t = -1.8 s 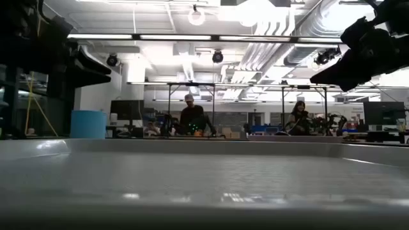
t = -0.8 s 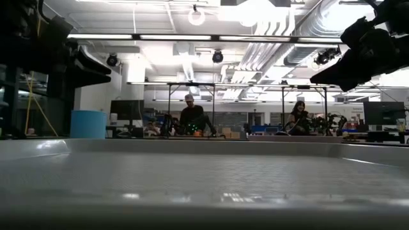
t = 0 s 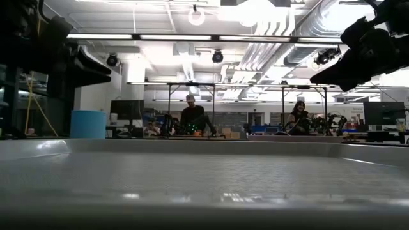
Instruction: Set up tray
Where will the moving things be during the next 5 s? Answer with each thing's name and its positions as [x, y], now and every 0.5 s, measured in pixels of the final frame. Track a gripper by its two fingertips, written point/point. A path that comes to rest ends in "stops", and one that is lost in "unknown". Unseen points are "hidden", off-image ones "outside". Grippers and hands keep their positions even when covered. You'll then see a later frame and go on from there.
robot's left gripper: [112, 73]/[110, 81] [111, 73]/[107, 72] [114, 62]/[110, 57] [113, 35]/[113, 28] [99, 34]/[101, 30] [96, 54]/[100, 46] [79, 91]/[86, 87] [77, 99]/[84, 95] [78, 102]/[87, 101] [84, 114]/[93, 115] [94, 108]/[102, 108]
robot's right gripper: [311, 82]/[311, 82] [311, 82]/[311, 82] [311, 81]/[311, 81] [308, 72]/[308, 72] [304, 50]/[304, 50] [299, 35]/[299, 35] [305, 45]/[305, 45] [304, 45]/[304, 45] [298, 39]/[298, 39] stops

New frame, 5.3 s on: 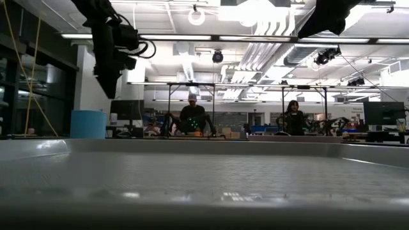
blue mug: [88, 126] [88, 126] [88, 126] [88, 126] [88, 126] [89, 126] [105, 119] [158, 93] [198, 94] [239, 95] [276, 95]
robot's left gripper: [112, 98]/[114, 98] [95, 98]/[96, 95] [94, 96]/[101, 96] [88, 107]/[96, 108] [94, 114]/[101, 115] [97, 119]/[99, 120] [109, 114]/[109, 114] [162, 67]/[162, 67] [186, 66]/[186, 66] [228, 69]/[227, 69] [252, 90]/[252, 90]
robot's right gripper: [298, 37]/[298, 37] [298, 37]/[298, 37] [298, 35]/[298, 35] [298, 34]/[298, 34] [299, 32]/[299, 32] [299, 32]/[299, 32] [299, 33]/[299, 33] [298, 33]/[298, 33] [306, 45]/[306, 45] [324, 46]/[324, 46] [334, 42]/[334, 42]

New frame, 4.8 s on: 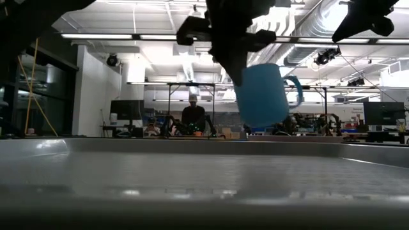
blue mug: [263, 95] [294, 94] [302, 103] [311, 99] [313, 98] [313, 100] [311, 111] [310, 122] stops
robot's left gripper: [241, 84]/[241, 84] [265, 85]/[264, 85] [264, 96]/[264, 97] [274, 92]/[273, 92] [277, 91]/[274, 92] [283, 90]/[277, 92] [285, 94]/[281, 95] [285, 107]/[275, 110] [287, 99]/[272, 104] [286, 84]/[272, 89] [262, 41]/[258, 42]

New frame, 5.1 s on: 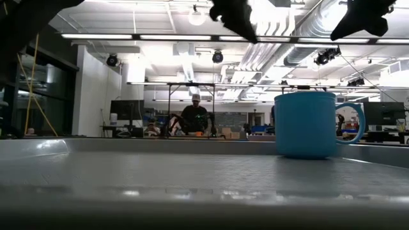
robot's left gripper: [252, 43]/[250, 43] [214, 35]/[214, 35] [188, 28]/[189, 27] [168, 40]/[169, 38] [132, 32]/[133, 29] [119, 26]/[120, 23] [118, 28]/[119, 25] [118, 29]/[119, 26] [118, 29]/[118, 26] [117, 32]/[117, 28] [116, 32]/[117, 29]
robot's right gripper: [330, 39]/[330, 39] [320, 30]/[320, 30] [302, 56]/[302, 56] [277, 70]/[277, 70] [265, 93]/[265, 93] [268, 117]/[268, 117] [267, 118]/[267, 118] [260, 118]/[268, 119] [266, 140]/[275, 138] [263, 147]/[271, 145] [264, 147]/[267, 146]

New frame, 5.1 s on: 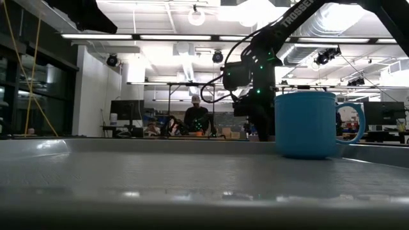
purple plate: [295, 140] [295, 139] [295, 122] [291, 100] [255, 50] [225, 11] [213, 5] [276, 13] [338, 41] [325, 49] [306, 54]
robot's right gripper: [264, 147]/[267, 146] [271, 146]/[271, 146] [270, 121]/[270, 121] [274, 83]/[274, 83] [242, 16]/[242, 16] outside outside outside outside outside outside

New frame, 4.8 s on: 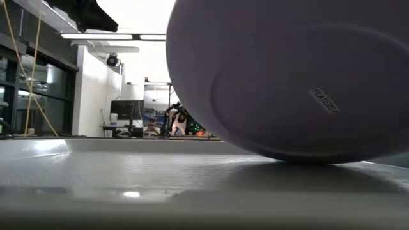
purple plate: [310, 51] [297, 59] [308, 110] [316, 150] stops

